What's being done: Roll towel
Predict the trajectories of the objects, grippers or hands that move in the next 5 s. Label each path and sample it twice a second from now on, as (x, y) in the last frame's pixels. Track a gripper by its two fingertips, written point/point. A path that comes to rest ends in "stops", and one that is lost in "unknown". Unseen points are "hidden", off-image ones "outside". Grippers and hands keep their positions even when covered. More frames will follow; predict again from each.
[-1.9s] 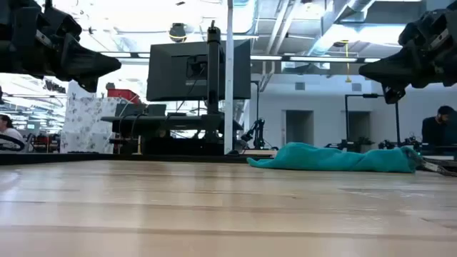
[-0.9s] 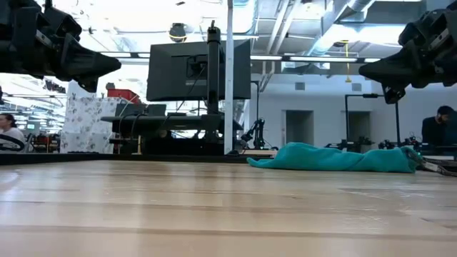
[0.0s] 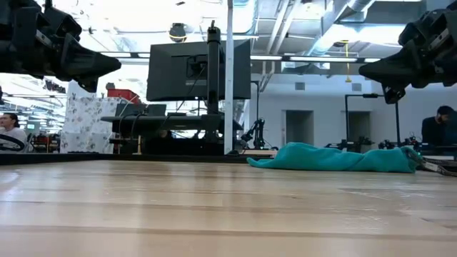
teal towel: (337, 158) (337, 158) (337, 158) (318, 158) (299, 158) (287, 158) (280, 158) (277, 158) (277, 158) (268, 158) (252, 158)
robot's left gripper: (119, 68)/(118, 67) (123, 18)/(121, 15) (221, 100)/(222, 99) (267, 152)/(269, 151) (227, 168)/(229, 168) (209, 161)/(210, 162) (223, 107)/(224, 105) (220, 151)/(222, 151) (220, 156)/(222, 156) (182, 180)/(183, 180) (185, 160)/(186, 160)
robot's right gripper: (359, 73)/(359, 73) (359, 73)/(359, 73) (359, 73)/(359, 73) (359, 73)/(359, 73) (359, 73)/(359, 73) (359, 73)/(359, 73) (355, 53)/(355, 53) (337, 117)/(337, 117) (289, 144)/(289, 144) (312, 166)/(312, 166) (297, 132)/(297, 132)

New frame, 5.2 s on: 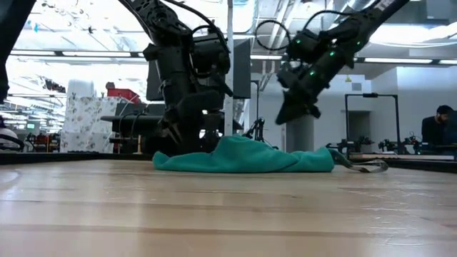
teal towel: (246, 158) (246, 158) (251, 159) (252, 159) (253, 159) (253, 159) (264, 161) (291, 165) stops
robot's left gripper: (194, 160)/(196, 160) (180, 165)/(181, 165) (177, 153)/(178, 153) (216, 138)/(217, 137) (201, 167)/(203, 167) (207, 165)/(208, 164) (205, 165)/(206, 165) (212, 151)/(213, 151) (229, 94)/(230, 93) (221, 87)/(223, 85) (215, 91)/(217, 89)
robot's right gripper: (276, 125)/(276, 125) (296, 170)/(296, 170) (312, 136)/(312, 136) (312, 139)/(312, 139) (342, 178)/(342, 178) (313, 146)/(313, 146) (319, 173)/(319, 173) (296, 131)/(296, 131) (352, 137)/(352, 138) (407, 153)/(416, 169) (378, 145)/(389, 164)

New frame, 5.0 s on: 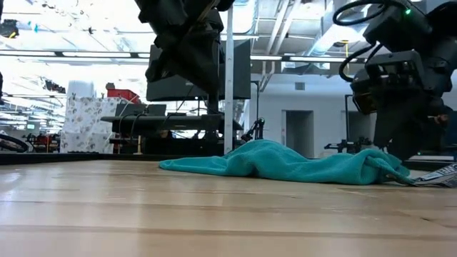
teal towel: (290, 165) (296, 161) (309, 146) (304, 149) (305, 149) (337, 132) (365, 124) (377, 134) (370, 156) (358, 181) (353, 191)
robot's left gripper: (215, 91)/(217, 89) (210, 95)/(212, 93) (240, 67)/(242, 64) (262, 97)/(269, 89) (282, 152)/(297, 143) (255, 62)/(264, 52) (212, 46)/(216, 36) (219, 33)/(219, 18) (249, 52)/(257, 38) (235, 130)/(249, 119) (235, 154)/(247, 144)
robot's right gripper: (378, 145)/(389, 164) (354, 127)/(354, 129) (307, 74)/(307, 74) (311, 86)/(311, 86) (315, 92)/(315, 92) (362, 45)/(362, 45) outside outside (369, 88)/(369, 109) (296, 130)/(299, 138) (282, 168)/(288, 171)

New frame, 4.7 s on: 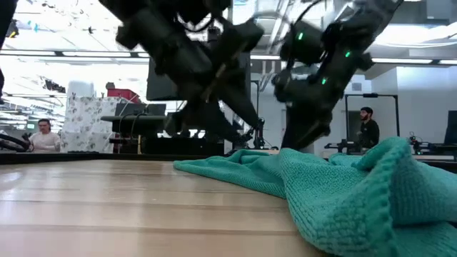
teal towel: (353, 191) (353, 191) (342, 190) (336, 189) (336, 189) (337, 184) (310, 166) (298, 161) (299, 162) (298, 161) (295, 160)
robot's left gripper: (244, 142)/(257, 129) (203, 175)/(214, 171) (172, 168)/(180, 166) (199, 128)/(209, 120) (203, 122)/(213, 111) (203, 122)/(213, 111) (223, 66)/(231, 50) (249, 68)/(259, 47) (296, 156)/(314, 133) (257, 180)/(286, 145) (256, 186)/(277, 168)
robot's right gripper: (283, 152)/(288, 156) (288, 175)/(292, 176) (333, 142)/(336, 145) (344, 94)/(334, 109) (327, 151)/(312, 163) (319, 149)/(314, 153) (282, 65)/(282, 66) (278, 81)/(278, 81) (287, 91)/(287, 91) (295, 85)/(295, 85) (296, 81)/(296, 81)

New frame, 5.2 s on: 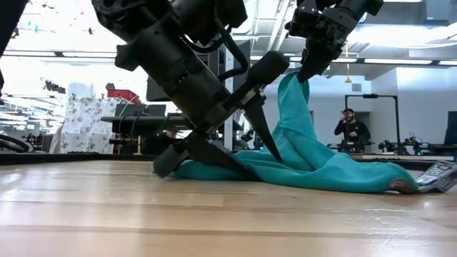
teal towel: (293, 160) (263, 130) (241, 95) (231, 86) (199, 118) (155, 167) (136, 194) (145, 196) (154, 199) (169, 201) (187, 203)
robot's left gripper: (255, 183)/(274, 168) (243, 139)/(244, 139) (149, 2)/(149, 2) outside outside outside (51, 141)/(43, 136) (54, 183)/(53, 186) (64, 165)/(65, 167) (101, 152)/(104, 151) (79, 178)/(82, 180)
robot's right gripper: (297, 81)/(297, 81) (315, 78)/(315, 78) (344, 66)/(344, 66) (427, 51)/(427, 51) outside outside (220, 85)/(235, 122) (272, 197)/(279, 198) (438, 135)/(398, 147) (218, 83)/(229, 142) (356, 197)/(328, 238)

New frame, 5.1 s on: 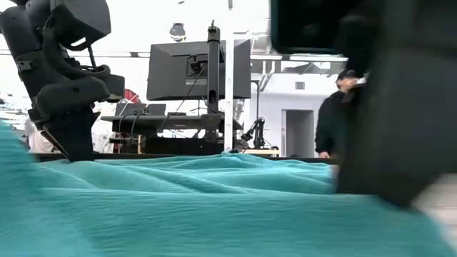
teal towel: (189, 203) (207, 195) (214, 191) (214, 191) (214, 190) (215, 189) (216, 186) (217, 184) (218, 183) (217, 188) (217, 191)
robot's left gripper: (78, 179)/(80, 181) (105, 145)/(108, 143) (187, 91)/(192, 81) (187, 146)/(196, 143) (189, 172)/(194, 172) (216, 110)/(216, 110) (220, 97)/(220, 97) (220, 97)/(220, 97) (219, 98)/(219, 98) (226, 94)/(225, 89) (230, 96)/(231, 88)
robot's right gripper: (451, 211)/(375, 250) outside/(425, 24) (355, 57)/(344, 72) (347, 136)/(344, 138) (327, 142)/(327, 147) (276, 109)/(281, 116) (256, 128)/(248, 129) (252, 144)/(244, 144) (273, 115)/(273, 115) (308, 136)/(308, 136) (357, 149)/(356, 151)

